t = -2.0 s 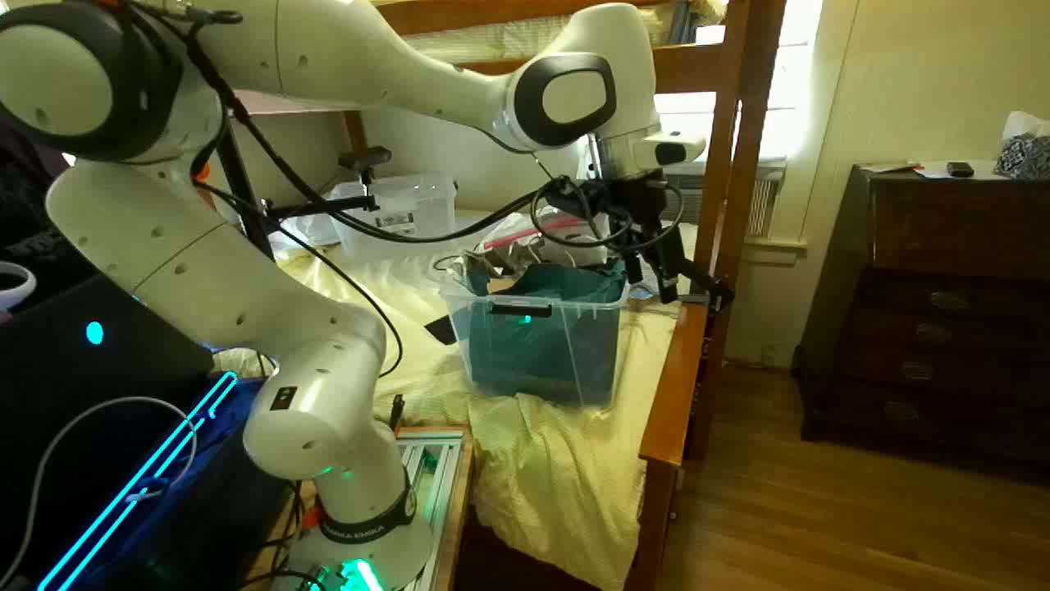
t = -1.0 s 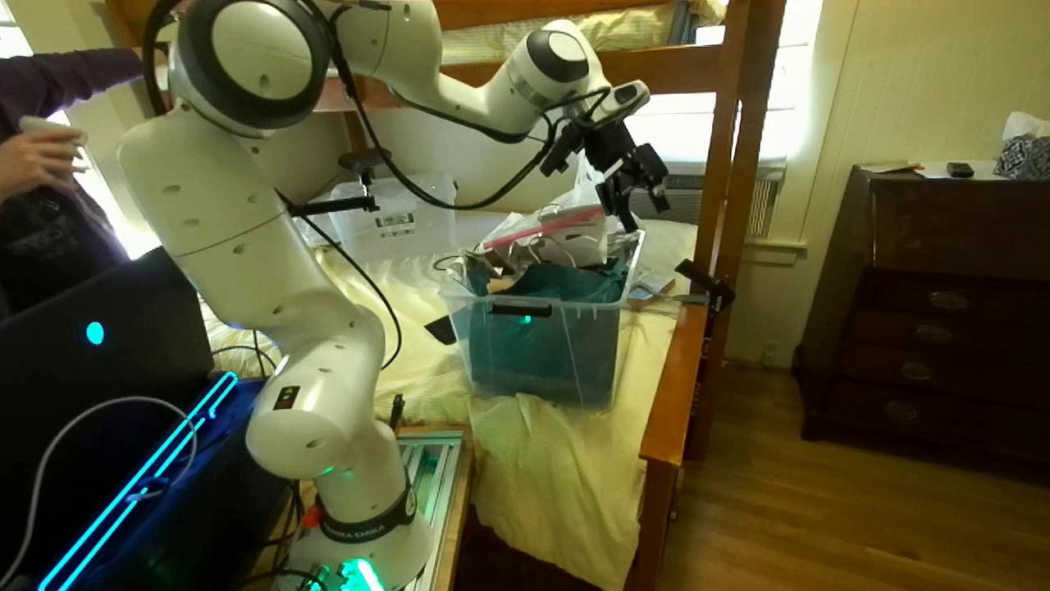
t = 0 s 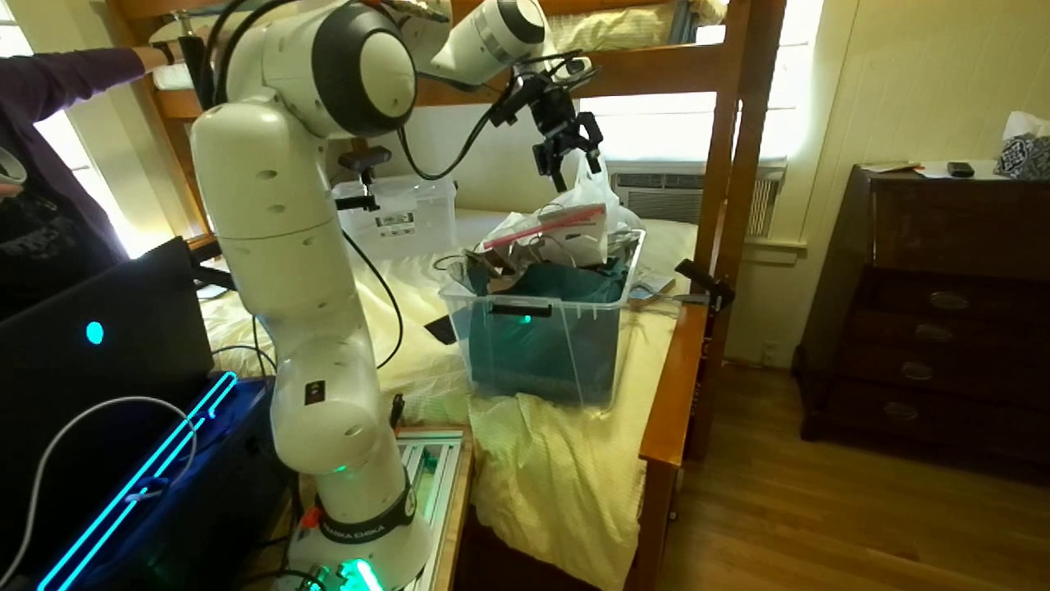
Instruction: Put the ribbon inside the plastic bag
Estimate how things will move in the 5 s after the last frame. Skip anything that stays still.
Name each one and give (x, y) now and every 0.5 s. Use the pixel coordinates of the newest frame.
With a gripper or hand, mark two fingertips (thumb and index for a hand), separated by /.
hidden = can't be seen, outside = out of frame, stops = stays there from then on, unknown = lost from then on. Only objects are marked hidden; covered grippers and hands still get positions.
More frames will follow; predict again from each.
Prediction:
curly gold ribbon: (553, 213) (553, 213) (553, 213) (553, 213) (553, 213) (553, 213) (553, 213) (551, 213) (547, 209) (543, 196) (539, 175)
human hand on the left: (3, 169)/(21, 187) (23, 191)/(41, 207) (36, 209)/(54, 222) (27, 233)/(49, 244) (24, 244)/(45, 254) (20, 239)/(42, 249) (15, 231)/(38, 242) (8, 206)/(28, 219) (0, 178)/(14, 187) (0, 179)/(16, 189) outside
human hand on the right: (187, 59)/(203, 44) (196, 57)/(216, 51) (203, 56)/(226, 57) stops
gripper: (596, 172)/(565, 190) (585, 182)/(552, 192) (585, 189)/(551, 196) (572, 202)/(539, 206) (577, 215)/(551, 219) (571, 220)/(555, 222) (564, 222)/(555, 223) (561, 223)/(556, 223) (554, 200)/(549, 201) (553, 184)/(548, 185) (550, 159)/(545, 159)

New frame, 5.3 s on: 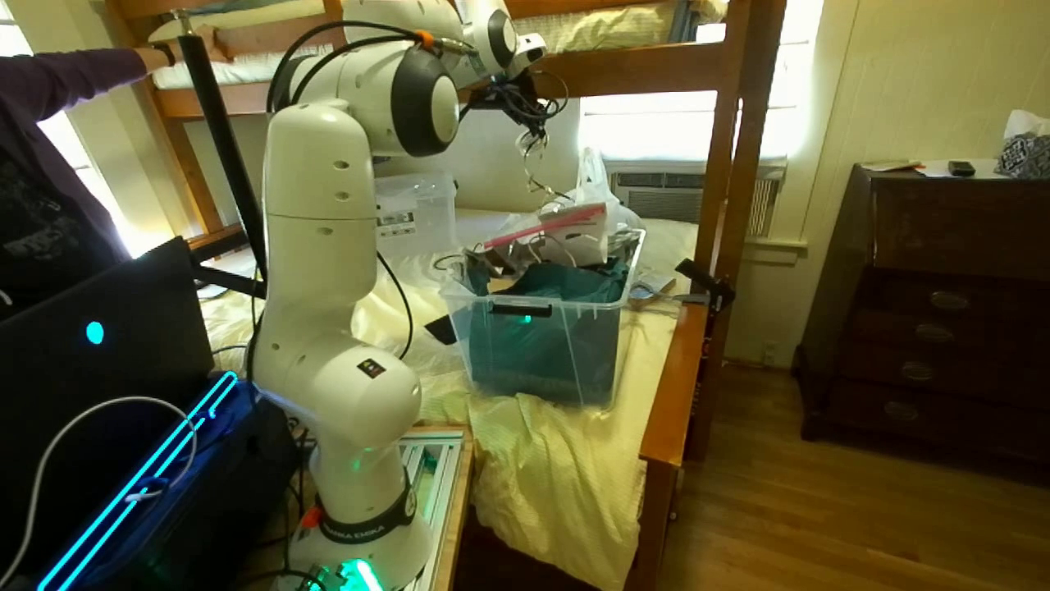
curly gold ribbon: (536, 164) (540, 164) (543, 164) (566, 193) hidden hidden hidden hidden hidden hidden hidden
human hand on the left: outside outside outside (69, 245)/(102, 266) (118, 235)/(153, 246) (102, 224)/(136, 235) (107, 233)/(143, 242) (124, 243)/(154, 250) (102, 204)/(131, 215) (66, 180)/(101, 193) (44, 176)/(84, 189)
human hand on the right: (203, 56)/(226, 57) (199, 60)/(221, 59) (195, 64)/(215, 61) (209, 78)/(227, 72) (203, 80)/(220, 74) stops
gripper: (543, 136)/(538, 136) (536, 113)/(531, 113) (550, 139)/(545, 139) (584, 179)/(579, 179) (602, 214)/(598, 214) (598, 227)/(593, 226) (588, 233)/(583, 233) (610, 234)/(604, 234) (613, 239)/(603, 240) (591, 209)/(565, 209) (572, 180)/(541, 179)

